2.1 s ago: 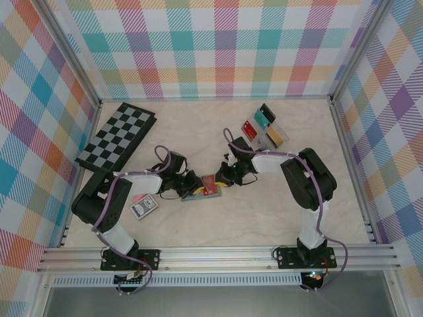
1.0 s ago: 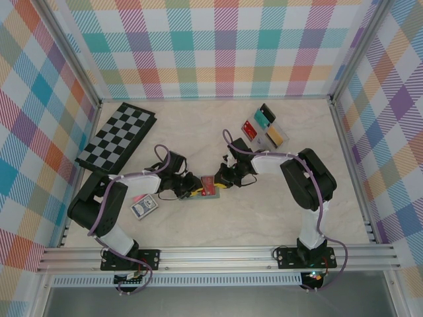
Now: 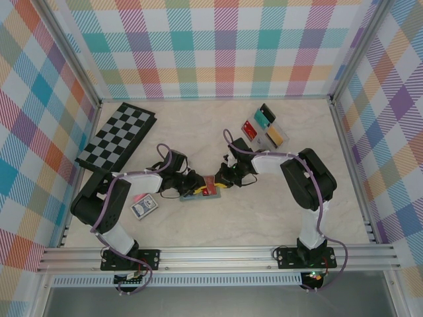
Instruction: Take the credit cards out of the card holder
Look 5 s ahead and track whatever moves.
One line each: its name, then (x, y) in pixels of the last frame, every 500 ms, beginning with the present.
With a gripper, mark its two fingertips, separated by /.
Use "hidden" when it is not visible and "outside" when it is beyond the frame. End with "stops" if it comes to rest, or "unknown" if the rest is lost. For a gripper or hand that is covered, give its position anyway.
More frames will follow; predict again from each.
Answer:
teal card holder: (200, 188) (200, 188) (199, 188) (199, 188) (205, 183) (222, 168) (230, 178) stops
red credit card: (209, 186) (209, 186) (206, 187) (200, 187) (191, 179) (198, 156) (205, 162) (215, 166) (219, 153) (218, 149) (227, 140)
black credit card: hidden hidden hidden (209, 187) (210, 186) hidden (227, 176) stops
orange credit card: hidden hidden hidden hidden hidden (231, 166) (239, 176) stops
robot's left gripper: (207, 185)/(209, 183) (208, 184)/(208, 184) (205, 185)/(205, 185) (199, 185)/(199, 185) (191, 173)/(191, 173) (197, 151)/(197, 151) (204, 158)/(204, 158) (215, 166)/(215, 166) (218, 151)/(218, 151) (215, 148)/(215, 147) (194, 162)/(207, 150)
robot's right gripper: (215, 184)/(215, 184) (215, 184)/(216, 184) (215, 184)/(216, 184) (215, 184)/(216, 184) (213, 170)/(220, 173) (216, 150)/(225, 156) (221, 167)/(231, 173) (224, 168)/(235, 173) (221, 151)/(226, 158) (222, 151)/(223, 152) (230, 140)/(230, 140)

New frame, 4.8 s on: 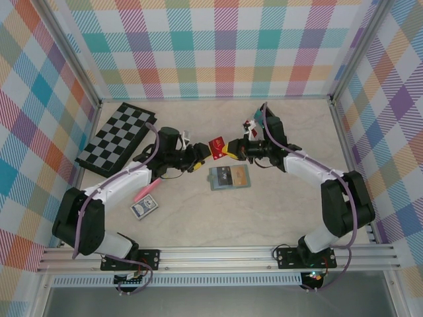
red credit card: (217, 148) (241, 127) (246, 127) (249, 127) stops
robot's left gripper: (206, 158)/(213, 150) (178, 165)/(197, 153) (175, 168)/(194, 156) (177, 170)/(196, 159) (178, 171)/(197, 160) (180, 171)/(199, 160) (189, 170)/(206, 160) (204, 173)/(218, 163) (204, 170)/(217, 161) (204, 170)/(216, 161) (213, 169)/(218, 166)
robot's right gripper: (224, 149)/(224, 149) (246, 129)/(246, 129) (256, 125)/(256, 125) (253, 124)/(253, 124) (254, 127)/(255, 127) (251, 127)/(258, 125) (244, 151)/(253, 154) (230, 169)/(236, 173) (227, 174)/(232, 176) (226, 176)/(232, 177) (226, 170)/(232, 172)

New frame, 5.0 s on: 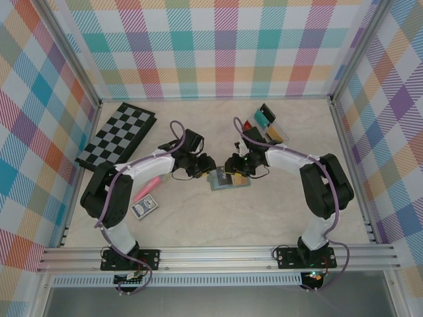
black credit card: (224, 176) (225, 176) (225, 176) (225, 176) (223, 175) (230, 170) (227, 160) (222, 151) (217, 141) (217, 138) (216, 135)
robot's left gripper: (213, 169)/(218, 166) (219, 171)/(220, 170) (219, 172)/(220, 172) (219, 172)/(219, 172) (219, 173)/(220, 172) (219, 173)/(220, 172) (211, 170)/(217, 166) (199, 146)/(209, 134) (212, 136)/(214, 131) (215, 130)/(215, 130) (213, 129)/(213, 129)
robot's right gripper: (226, 170)/(232, 172) (227, 171)/(232, 173) (228, 174)/(232, 175) (227, 177)/(231, 178) (227, 177)/(228, 177) (234, 172)/(234, 172) (235, 161)/(235, 161) (228, 150)/(228, 150) (224, 145)/(224, 145) (220, 143)/(222, 146) (219, 136)/(219, 137)

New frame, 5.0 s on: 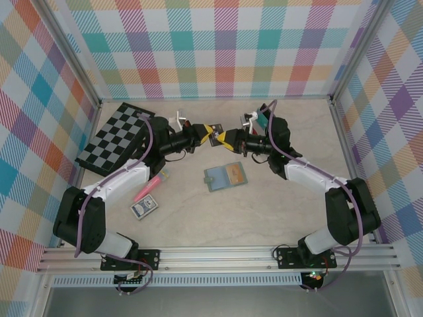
black credit card: (216, 135) (228, 131) (251, 118) (270, 104) (267, 111) stops
robot's left gripper: (213, 129)/(213, 129) (202, 143)/(209, 129) (184, 151)/(200, 137) (187, 152)/(204, 139) (188, 150)/(205, 137) (189, 152)/(206, 140) (189, 153)/(206, 140) (189, 154)/(206, 141) (190, 155)/(207, 142) (190, 157)/(208, 144) (198, 169)/(216, 158)
robot's right gripper: (219, 136)/(219, 137) (228, 131)/(228, 131) (255, 120)/(255, 120) (274, 105)/(274, 105) (270, 113)/(270, 113) (269, 116)/(271, 114) (268, 113)/(273, 111) (271, 103)/(272, 102) (269, 107)/(270, 107) (270, 102)/(279, 101) (259, 131)/(270, 134)

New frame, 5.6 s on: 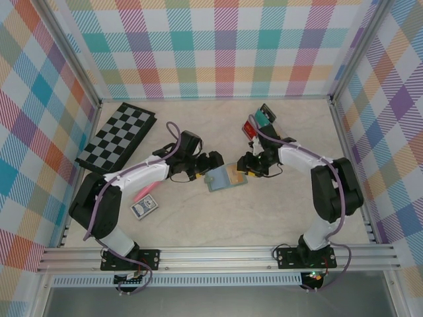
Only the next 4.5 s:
orange credit card: (235, 174) (234, 174) (232, 176) (230, 178) (230, 178) (230, 178) (229, 177) (227, 177) (226, 176) (213, 164)
robot's left gripper: (210, 171)/(224, 160) (217, 170)/(226, 163) (223, 172)/(228, 169) (223, 176)/(226, 174) (226, 176)/(228, 175) (226, 176)/(227, 175) (226, 175)/(227, 175) (226, 174)/(226, 174) (223, 173)/(223, 173) (211, 159)/(211, 159)
robot's right gripper: (239, 169)/(246, 172) (238, 167)/(243, 168) (234, 171)/(238, 172) (235, 174)/(238, 175) (235, 174)/(237, 175) (236, 175)/(237, 175) (236, 175)/(237, 175) (236, 175)/(237, 175) (236, 175)/(237, 175) (228, 161)/(237, 164)

